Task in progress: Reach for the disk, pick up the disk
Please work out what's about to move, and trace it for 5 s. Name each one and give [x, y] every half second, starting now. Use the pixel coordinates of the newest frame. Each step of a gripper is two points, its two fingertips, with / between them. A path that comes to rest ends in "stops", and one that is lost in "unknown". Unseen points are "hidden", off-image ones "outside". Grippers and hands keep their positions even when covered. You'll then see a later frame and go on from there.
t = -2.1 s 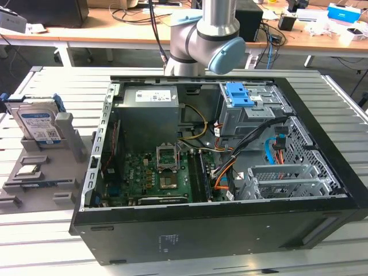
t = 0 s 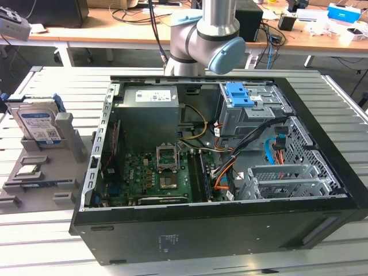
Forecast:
gripper: outside outside outside [1, 107]/outside [4, 103]/outside [8, 98]/outside [10, 95]/outside [11, 95]/outside [11, 95]/outside [12, 96]/[0, 110] [14, 99]/[3, 113]

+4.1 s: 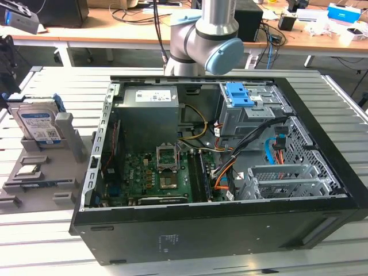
gripper: [11, 95]/outside [12, 97]/[0, 111] [14, 99]/[3, 113] [18, 96]/[7, 109] [20, 94]/[10, 107] [22, 95]/[13, 108] [22, 99]/[14, 112] [23, 102]/[16, 115] [26, 106]/[19, 119] [27, 109]/[21, 122] [27, 109]/[21, 122]

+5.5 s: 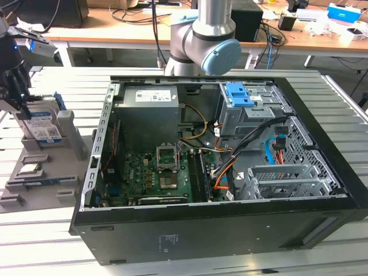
hard disk in blue caddy: [40, 120] [40, 120] [40, 119] [40, 119] [39, 117] [38, 114] [37, 111] [35, 107] [34, 104] [32, 99] [30, 95]
gripper: [27, 112]/[23, 120] [27, 112]/[23, 120] [27, 112]/[23, 120] [27, 112]/[23, 120] [25, 110]/[21, 118] [24, 107]/[20, 115] [21, 103]/[17, 111] [19, 98]/[15, 106] [17, 95]/[13, 103] [15, 92]/[11, 100] [11, 84]/[6, 91]

